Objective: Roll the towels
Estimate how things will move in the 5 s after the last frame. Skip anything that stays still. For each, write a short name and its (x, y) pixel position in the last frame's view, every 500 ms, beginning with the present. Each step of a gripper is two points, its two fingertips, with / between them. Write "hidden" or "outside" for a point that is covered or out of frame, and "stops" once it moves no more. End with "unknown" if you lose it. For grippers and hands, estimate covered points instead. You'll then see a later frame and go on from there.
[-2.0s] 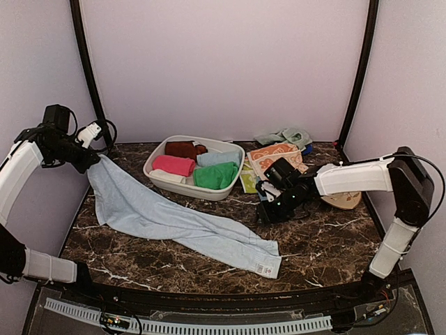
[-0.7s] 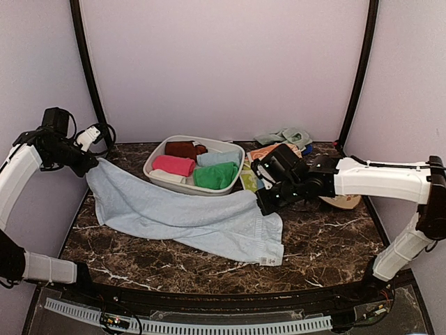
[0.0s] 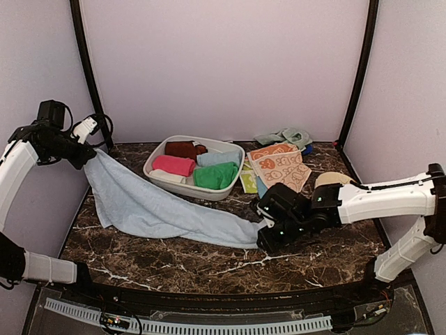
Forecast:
large light blue towel: (159, 209) (167, 214) (167, 214) (167, 214) (169, 213) (180, 217) (189, 223) (196, 230) (199, 236) (201, 242) (201, 242)
robot's left gripper: (94, 153)/(95, 154) (94, 154)/(95, 154) (95, 154)/(95, 155) (94, 154)/(95, 155) (94, 154)/(94, 155) (76, 134)/(77, 135) (37, 109)/(38, 110) (88, 179)/(89, 180) (106, 186)/(106, 186) stops
robot's right gripper: (259, 242)/(266, 238) (260, 215)/(277, 211) (253, 221)/(264, 216) (251, 222)/(258, 220) (260, 217)/(260, 217) (295, 160)/(295, 160) (361, 135)/(361, 135) (314, 196)/(314, 196) (294, 205)/(302, 204) (279, 194)/(292, 193) (274, 208)/(286, 206)

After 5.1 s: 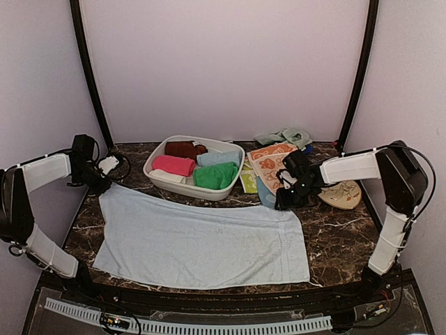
large light blue towel: (201, 242) (201, 241) (200, 231) (202, 229) (202, 226) (206, 217) (208, 223) (208, 235) stops
robot's left gripper: (108, 186)/(108, 187) (108, 188)/(108, 188) (105, 175)/(106, 176) (104, 185)/(105, 185) (107, 175)/(108, 176) (113, 172)/(114, 173) (112, 188)/(112, 188) (108, 219)/(108, 220) (105, 231)/(108, 238) (99, 227)/(104, 243) (103, 212)/(110, 227)
robot's right gripper: (275, 208)/(284, 207) (283, 200)/(283, 200) (291, 187)/(291, 187) (302, 182)/(302, 182) (301, 188)/(301, 188) (301, 171)/(301, 171) (307, 193)/(307, 193) (313, 215)/(313, 215) (310, 235)/(311, 235) (310, 244)/(322, 243) (292, 231)/(301, 231)

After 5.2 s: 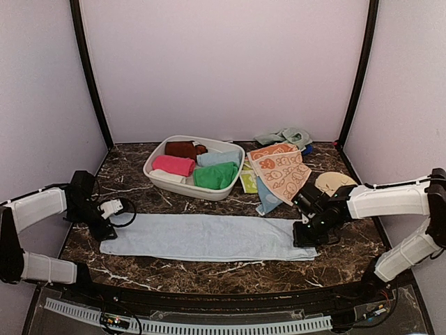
large light blue towel: (208, 238) (208, 237) (209, 237) (210, 236) (221, 234) (249, 228) (247, 227) (223, 229) (212, 229) stops
robot's left gripper: (109, 222)/(116, 236) (109, 223)/(115, 238) (105, 225)/(112, 242) (106, 217)/(113, 233) (115, 220)/(120, 237) (123, 212)/(128, 228) (122, 208)/(128, 224) (114, 205)/(121, 220) stops
robot's right gripper: (295, 243)/(302, 243) (301, 238)/(312, 239) (297, 229)/(315, 231) (299, 231)/(302, 231) (318, 213)/(319, 213) (345, 202)/(346, 202) (305, 192)/(306, 192) (224, 199)/(224, 199) (187, 208)/(187, 208) (176, 208)/(176, 208) (165, 215)/(170, 216)

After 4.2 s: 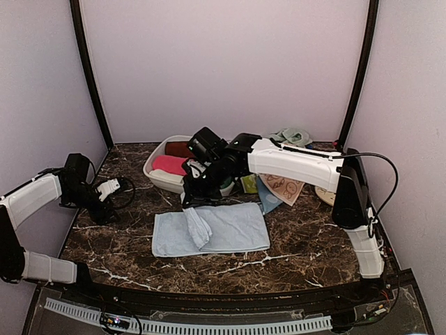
large light blue towel: (211, 230) (210, 230) (209, 231) (208, 231) (205, 233) (202, 235) (200, 237) (199, 242) (198, 244) stops
robot's left gripper: (113, 205)/(120, 219) (112, 205)/(119, 220) (113, 206)/(120, 221) (124, 199)/(132, 213) (164, 207)/(169, 218) (139, 207)/(146, 220) (150, 184)/(157, 202) (152, 226)/(155, 242) (156, 199)/(160, 217) (148, 176)/(157, 197) (150, 193)/(158, 213)
robot's right gripper: (184, 207)/(185, 207) (173, 218)/(174, 218) (159, 214)/(167, 218) (171, 205)/(179, 210) (224, 220)/(225, 220) (227, 225)/(227, 225) (223, 212)/(224, 212) (245, 230)/(245, 230) (238, 268)/(238, 267) (223, 250)/(226, 248) (239, 265)/(240, 264)

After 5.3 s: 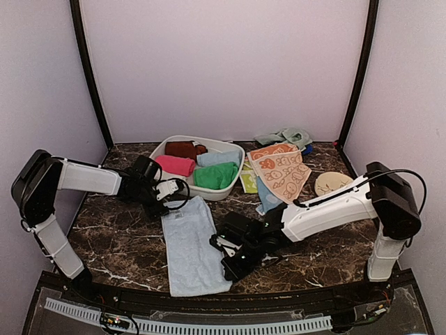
large light blue towel: (194, 248) (187, 245) (187, 245) (187, 245) (186, 243) (185, 241) (186, 239) stops
robot's left gripper: (158, 195)/(167, 213) (157, 180)/(166, 202) (139, 185)/(149, 208) (134, 199)/(143, 221) (131, 209)/(139, 232) (142, 221)/(144, 246) (167, 244)/(162, 267) (172, 250)/(170, 264) (167, 227)/(168, 248) (172, 249)/(169, 265) (170, 256)/(169, 267)
robot's right gripper: (227, 279)/(227, 279) (213, 280)/(220, 274) (212, 300)/(214, 278) (206, 299)/(205, 288) (195, 281)/(195, 281) (195, 264)/(196, 264) (204, 264)/(204, 264) (205, 263)/(205, 263) (205, 260)/(205, 260) stops

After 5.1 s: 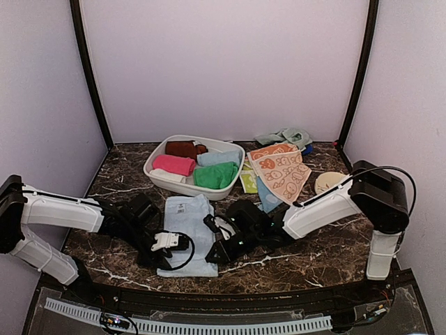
robot's left gripper: (170, 256)/(169, 267) (171, 256)/(170, 267) (171, 256)/(171, 266) (171, 255)/(171, 265) (156, 236)/(157, 253) (151, 228)/(151, 248) (165, 252)/(161, 268) (171, 247)/(169, 257) (169, 256)/(169, 257) (165, 259)/(165, 261) (164, 264)/(164, 265)
robot's right gripper: (207, 260)/(210, 258) (229, 206)/(255, 194) (219, 278)/(220, 251) (200, 279)/(197, 264) (190, 263)/(190, 261) (192, 266)/(192, 265) (190, 263)/(191, 262) (188, 260)/(189, 260) (188, 259)/(191, 258) (215, 224)/(236, 211) (227, 248)/(242, 217)

